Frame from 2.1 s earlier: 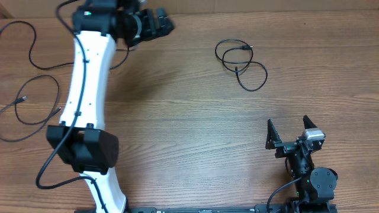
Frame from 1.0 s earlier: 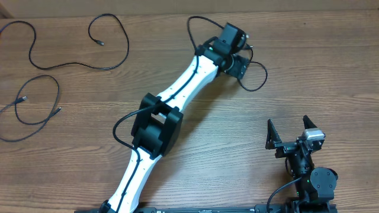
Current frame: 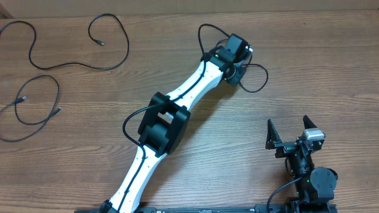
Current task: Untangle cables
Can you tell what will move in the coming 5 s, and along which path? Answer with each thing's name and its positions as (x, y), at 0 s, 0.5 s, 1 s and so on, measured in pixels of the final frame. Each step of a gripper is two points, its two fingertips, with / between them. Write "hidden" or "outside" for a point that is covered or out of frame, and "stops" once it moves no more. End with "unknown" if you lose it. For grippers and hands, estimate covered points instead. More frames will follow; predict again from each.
short black cable: (242, 64) (242, 64) (242, 64) (242, 64) (241, 64) (235, 70) (225, 78) (215, 86) (202, 94) (199, 97) (204, 104)
robot's left gripper: (234, 73)/(234, 73) (222, 75)/(222, 75) (203, 42)/(213, 41) (237, 45)/(263, 50) (242, 65)/(259, 73) (239, 74)/(241, 75) (228, 87)/(228, 87) (216, 66)/(216, 66) (189, 81)/(190, 81) (177, 77)/(178, 77) (200, 98)/(200, 98)

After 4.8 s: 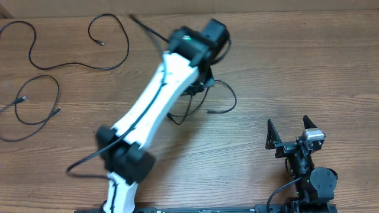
short black cable: (201, 101) (207, 107) (207, 107) (207, 107) (207, 105) (197, 107) (186, 107) (178, 107) (170, 110) (133, 109) (98, 107)
robot's left gripper: (190, 90)/(191, 90) (206, 105)/(215, 103) (206, 104)/(227, 104) (193, 102)/(216, 105) (202, 102)/(213, 103) (196, 114)/(197, 114) (187, 102)/(188, 102) (180, 99)/(180, 99) (178, 100)/(178, 100) (131, 105)/(131, 105) (87, 107)/(87, 107)

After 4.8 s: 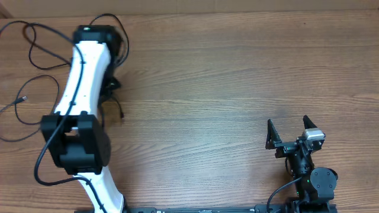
short black cable: (99, 108) (96, 106) (93, 104) (94, 105) (94, 105) (94, 105) (94, 105) (91, 105) (88, 105) stops
robot's left gripper: (96, 107)/(96, 107) (81, 99)/(81, 99) (91, 100)/(94, 99) (74, 100)/(88, 96) (99, 76)/(123, 61) (157, 80)/(157, 80) (148, 93)/(148, 93) (142, 97)/(142, 97) (121, 95)/(121, 95) (125, 81)/(125, 81) (118, 53)/(119, 53)

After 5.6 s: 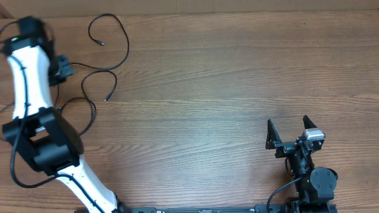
robot's left gripper: (62, 82)/(62, 82) (68, 95)/(69, 95) (65, 100)/(65, 100) (45, 113)/(45, 113) (28, 72)/(30, 70) (87, 69)/(114, 52) (85, 107)/(117, 91) (86, 141)/(122, 130) (88, 162)/(125, 154) (88, 162)/(125, 154) (91, 162)/(128, 156)

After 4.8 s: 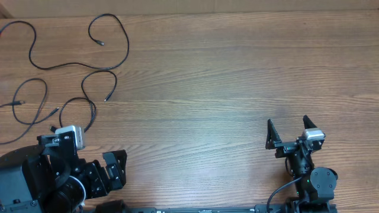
robot's left gripper: (88, 162)/(125, 154) (100, 162)/(137, 162) (102, 163)/(139, 165) (93, 168)/(132, 170) (118, 116)/(152, 133) (128, 123)/(159, 140) (117, 118)/(150, 129) (105, 123)/(137, 123) (107, 125)/(138, 126) stops

